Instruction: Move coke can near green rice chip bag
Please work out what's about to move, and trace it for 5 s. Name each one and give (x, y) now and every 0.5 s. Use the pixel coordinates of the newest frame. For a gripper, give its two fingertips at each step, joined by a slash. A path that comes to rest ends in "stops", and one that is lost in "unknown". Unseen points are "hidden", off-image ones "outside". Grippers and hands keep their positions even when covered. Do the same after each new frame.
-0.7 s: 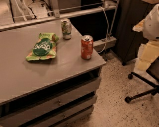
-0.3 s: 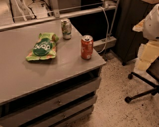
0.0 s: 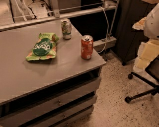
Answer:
red coke can: (87, 47) (87, 47) (87, 47) (87, 47) (87, 47) (87, 47) (87, 47) (86, 48) (83, 47) (78, 44) (68, 38)
robot gripper: (137, 70)/(133, 27) (123, 54)/(126, 16) (111, 49)/(117, 18) (103, 50)/(110, 24) (102, 51)/(108, 25) (90, 54)/(93, 28) (85, 55)/(87, 29) (82, 51)/(83, 35) (78, 47)/(79, 35) (73, 43)/(73, 32) (63, 38)/(63, 27)

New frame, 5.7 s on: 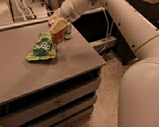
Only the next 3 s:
red coke can: (56, 31) (57, 34) (59, 38) (61, 41) stops
robot gripper: (51, 31)/(50, 20) (51, 34)/(51, 23) (54, 38)/(53, 27) (55, 41)/(55, 30) (56, 43)/(56, 30) (60, 47)/(60, 26) (68, 48)/(67, 21)

